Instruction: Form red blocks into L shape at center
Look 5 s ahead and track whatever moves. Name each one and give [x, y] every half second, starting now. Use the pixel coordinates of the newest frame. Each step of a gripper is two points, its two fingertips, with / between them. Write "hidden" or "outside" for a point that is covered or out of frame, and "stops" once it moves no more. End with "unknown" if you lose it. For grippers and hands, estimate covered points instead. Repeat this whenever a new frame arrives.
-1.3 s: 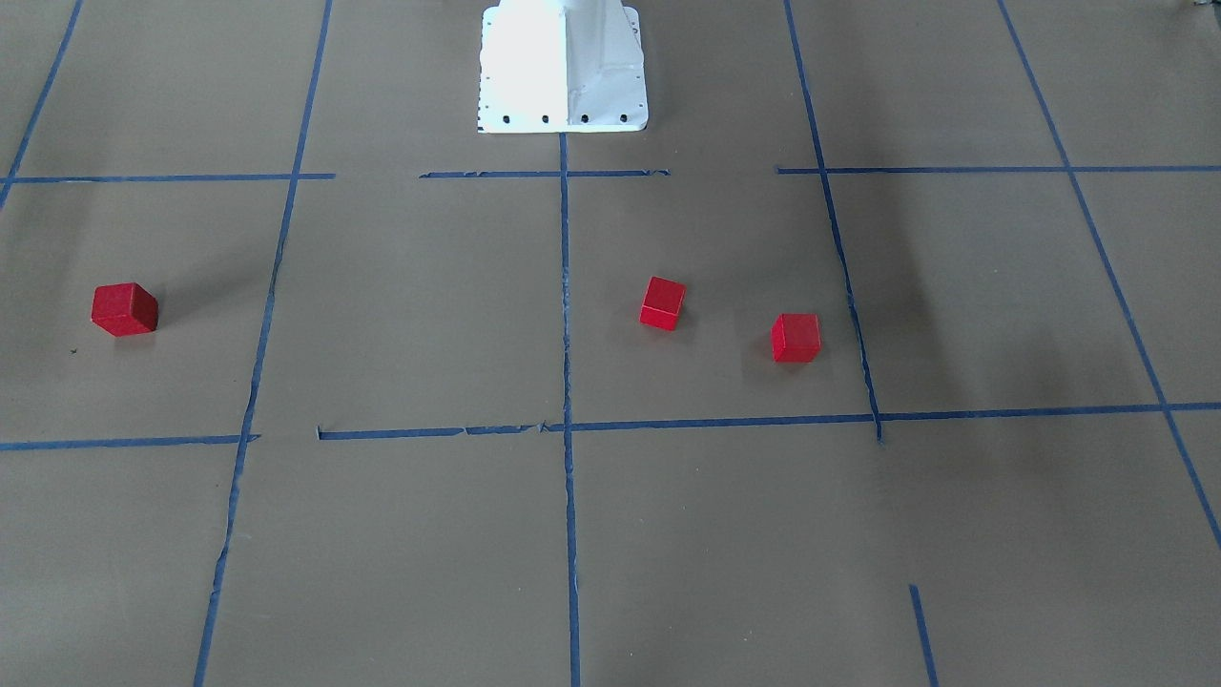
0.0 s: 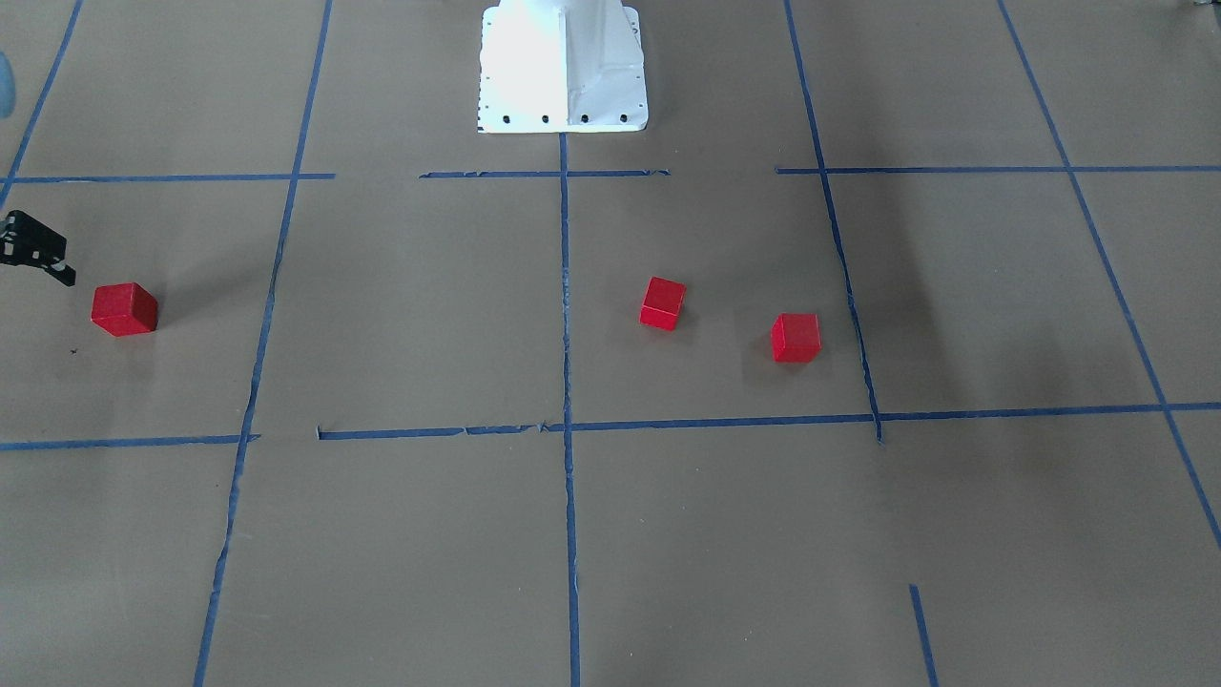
red block: [124, 309] [124, 309] [124, 309] [124, 309] [154, 309] [281, 298] [433, 283] [498, 278] [563, 273] stops
robot's right gripper: [72, 283]/outside [131, 290]/[61, 308] [151, 296]/[82, 312] [163, 298]/[97, 313] [174, 302]/[134, 313] [296, 292]/[253, 300] [491, 279]/[450, 282] [589, 273]/[551, 273] stops

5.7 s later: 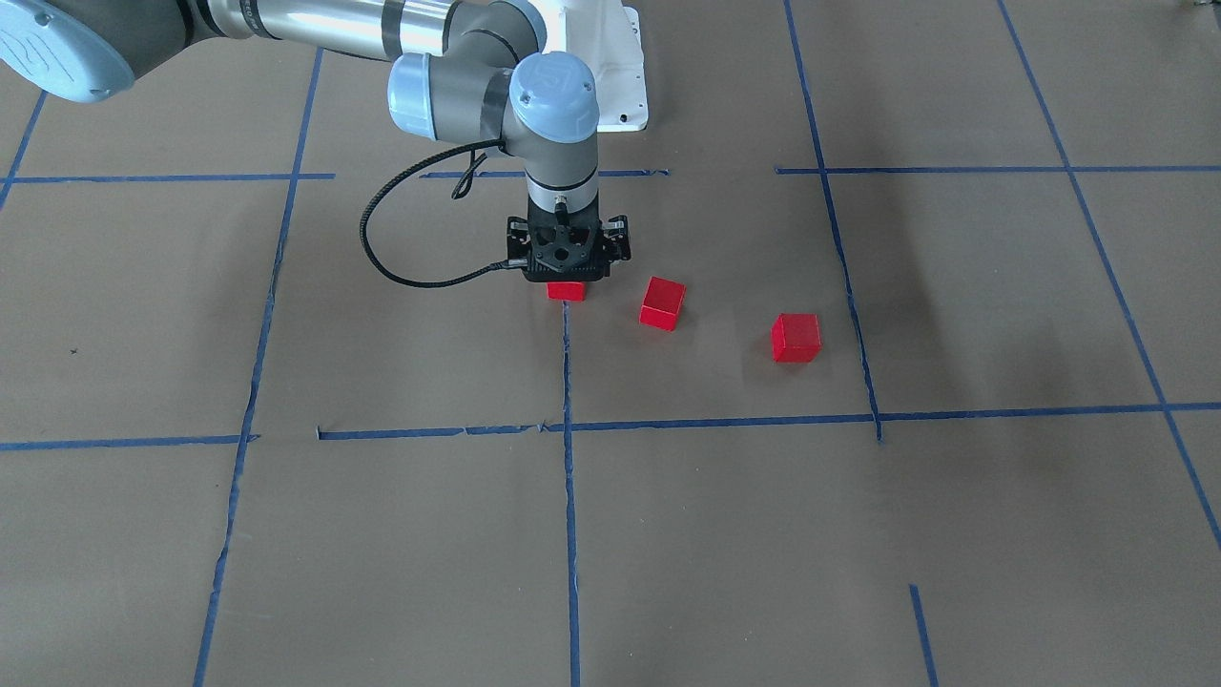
robot's left gripper: outside outside outside outside outside/[1152, 247] [1012, 281]/[944, 262] [815, 286]/[748, 274] [710, 288]/[645, 277] [692, 304]/[629, 298] [690, 312]/[634, 308] [672, 316]/[635, 312]
robot's right gripper: [606, 274]/[541, 275] [531, 333]/[455, 336] [255, 421]/[166, 438] outside outside outside stops

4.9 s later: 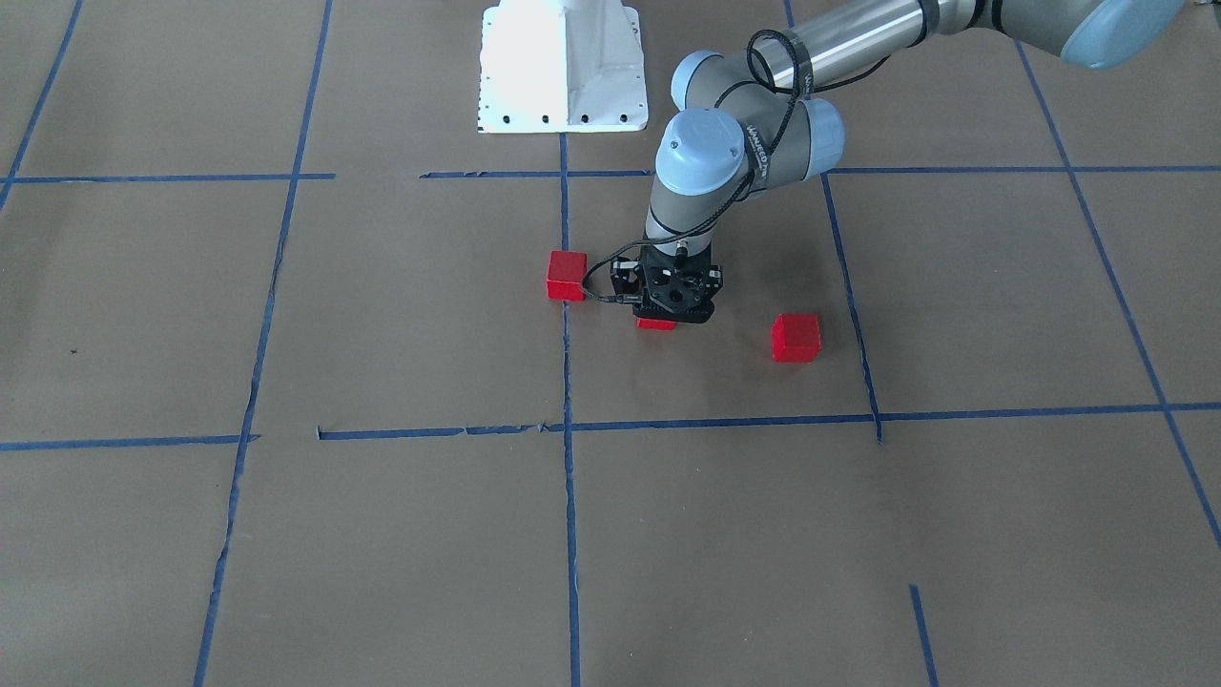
red block: [656, 305] [626, 320] [597, 327] [574, 317] [565, 312] stops
robot's left gripper: [676, 315]/[636, 312] [658, 322]/[621, 319] [607, 340]/[568, 338] [586, 327]/[549, 324] [583, 322]/[546, 319] [583, 321]/[546, 319] [583, 321]/[546, 319] [582, 319]/[544, 317] [585, 319]/[544, 316] [594, 317]/[536, 313] [614, 307]/[547, 302]

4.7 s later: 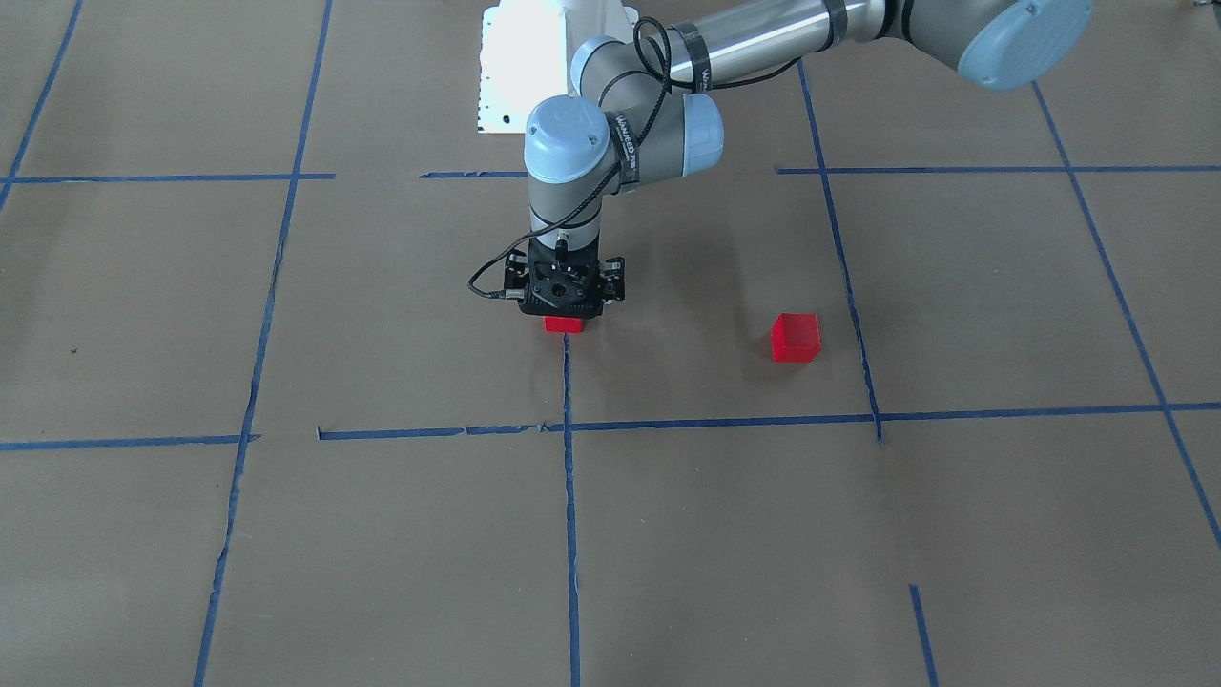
red block: [796, 338] [796, 338] [796, 338] [796, 338] [795, 338] [792, 338] [777, 333] [761, 329] [730, 311] [689, 303] [648, 295]
robot's left gripper: [597, 313]/[533, 309] [668, 308]/[598, 302] [819, 334]/[747, 323] [844, 338]/[774, 328] [827, 333]/[761, 323] [826, 348]/[762, 339] [817, 347]/[761, 341] [774, 335]/[736, 337] [735, 305]/[704, 322] [680, 280]/[668, 311] [652, 287]/[648, 320]

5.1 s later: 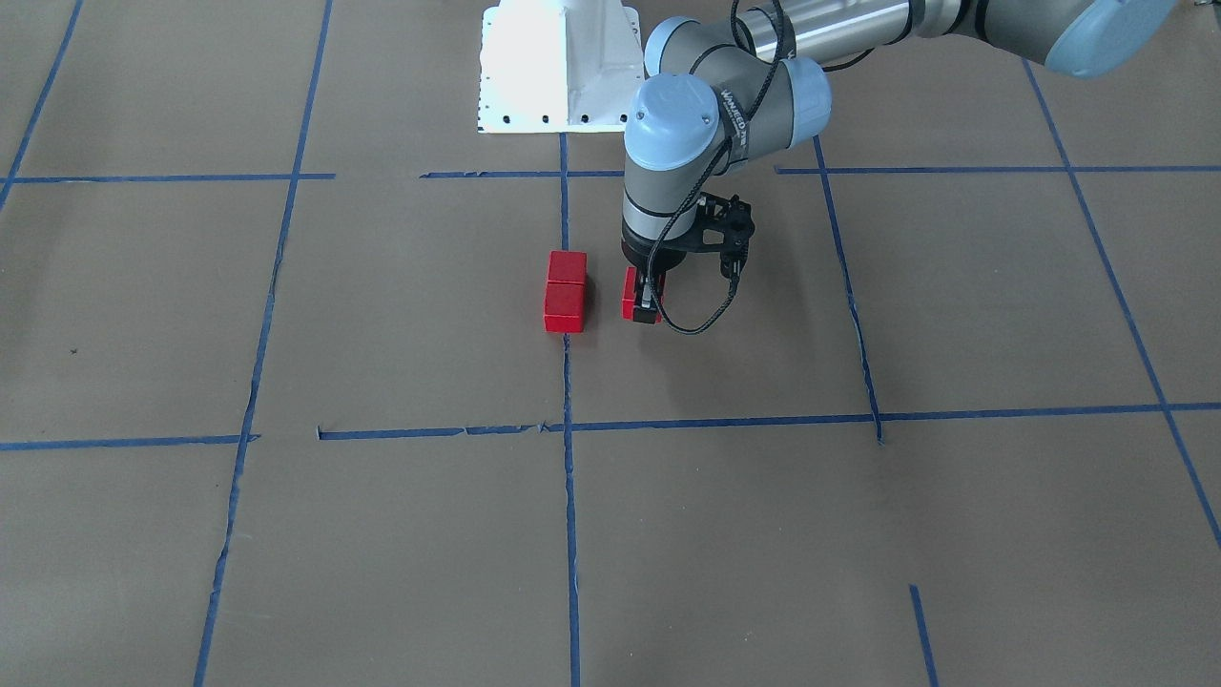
red block: [643, 294] [630, 296] [617, 298] [603, 300] [604, 304] [606, 308] stops
robot's left gripper: [648, 288]/[644, 321] [622, 291]/[617, 324] [613, 291]/[607, 323] [610, 295]/[604, 328] [611, 297]/[605, 330] [612, 302]/[608, 335] [613, 305]/[609, 338] [612, 305]/[608, 338] [609, 306]/[604, 342] [609, 300]/[601, 343] [635, 254]/[613, 311]

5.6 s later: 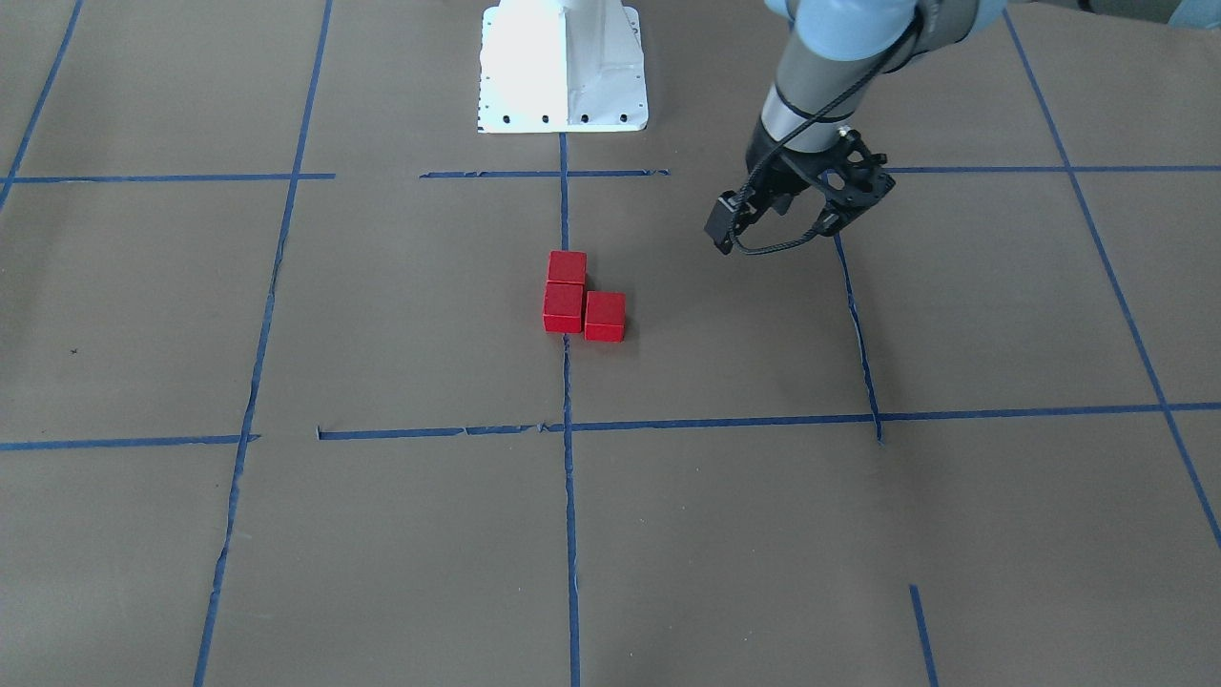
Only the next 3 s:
robot's left gripper: [782, 214]/[730, 249] [1001, 231]/[929, 236] outside/[1153, 186] outside/[1215, 137] outside/[1213, 140] stops

